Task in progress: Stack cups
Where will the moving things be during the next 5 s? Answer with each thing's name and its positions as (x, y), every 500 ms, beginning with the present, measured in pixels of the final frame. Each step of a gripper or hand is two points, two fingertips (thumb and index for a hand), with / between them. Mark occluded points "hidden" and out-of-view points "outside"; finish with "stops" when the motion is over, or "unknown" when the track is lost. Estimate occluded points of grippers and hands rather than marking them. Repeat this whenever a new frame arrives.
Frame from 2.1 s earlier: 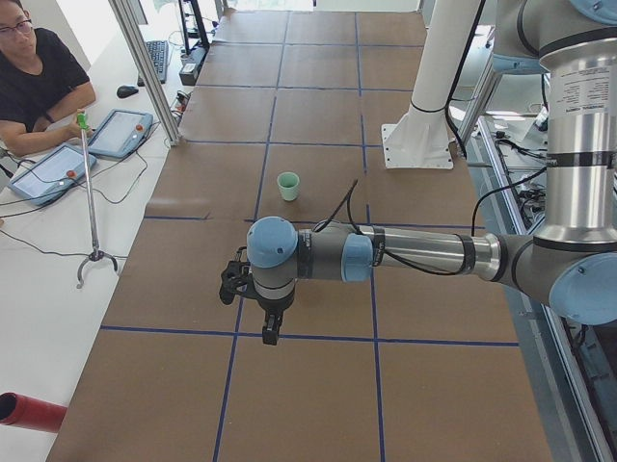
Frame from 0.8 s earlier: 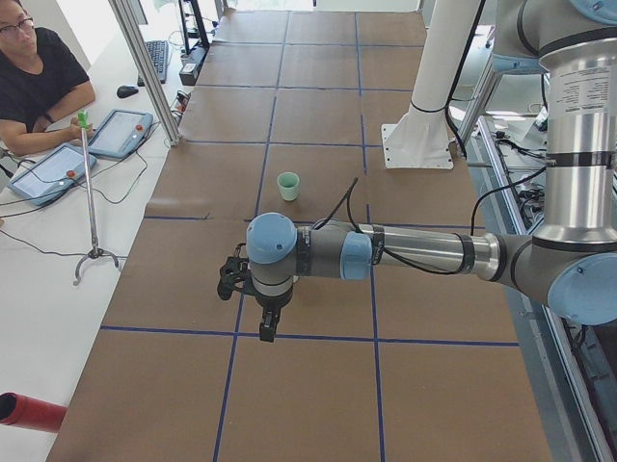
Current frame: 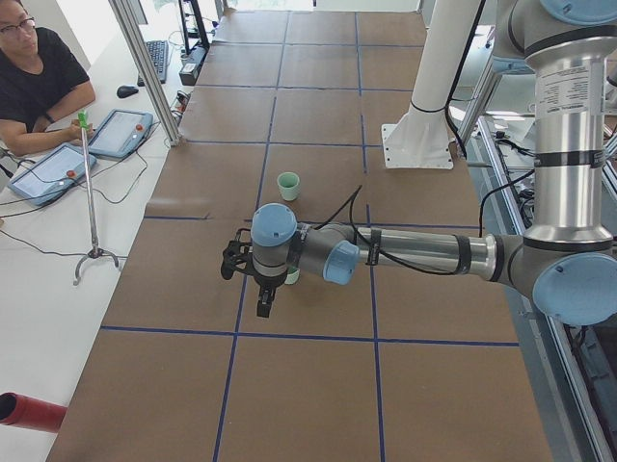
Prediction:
light green cup: (290, 269) (290, 269) (290, 269) (290, 269) (290, 269) (290, 269) (287, 239) (284, 199) (283, 171) stops
robot's left gripper: (267, 305)/(274, 274) (281, 281)/(283, 253) (287, 286)/(289, 259) (288, 289)/(290, 263) (287, 292)/(289, 266) (289, 285)/(289, 277) (285, 243)/(285, 243) (280, 198)/(279, 197) (291, 173)/(291, 172) stops

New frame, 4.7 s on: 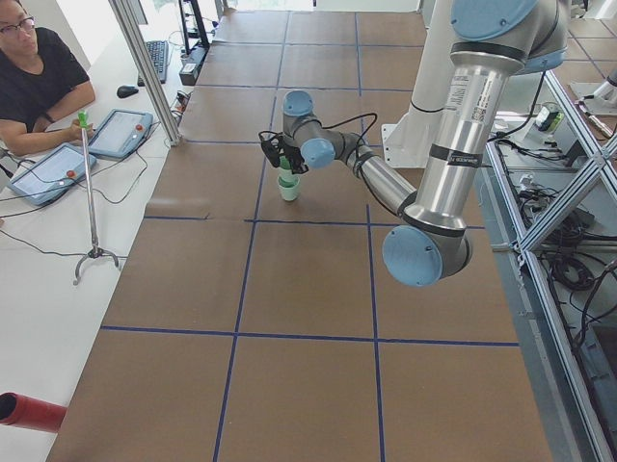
light green cup: (287, 167) (287, 172) (288, 178) stops
human hand on the right: (35, 127)/(34, 135) (35, 127)/(34, 135) (35, 127)/(34, 135) (34, 126)/(33, 134) (31, 124)/(32, 133) (28, 122)/(31, 131) (23, 78)/(27, 82) (29, 51)/(29, 46) (30, 48)/(32, 40) stops
robot's left gripper: (295, 173)/(294, 173) (293, 176)/(292, 175) (292, 178)/(290, 175) (296, 183)/(285, 163) (283, 218)/(279, 194) (282, 297)/(287, 267) (287, 353)/(291, 317) (276, 336)/(280, 300) (272, 339)/(279, 303) (272, 340)/(279, 305) (280, 344)/(286, 308)

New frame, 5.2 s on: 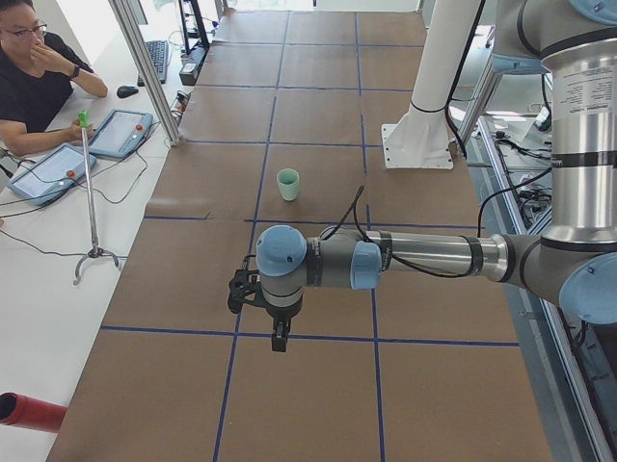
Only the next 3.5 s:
human hand on the right: (31, 47)/(34, 37) (30, 47)/(33, 37) (29, 47)/(32, 37) (28, 47)/(32, 38) (30, 51)/(32, 43) (33, 56)/(32, 49) (28, 66)/(29, 69) (21, 76)/(25, 89)

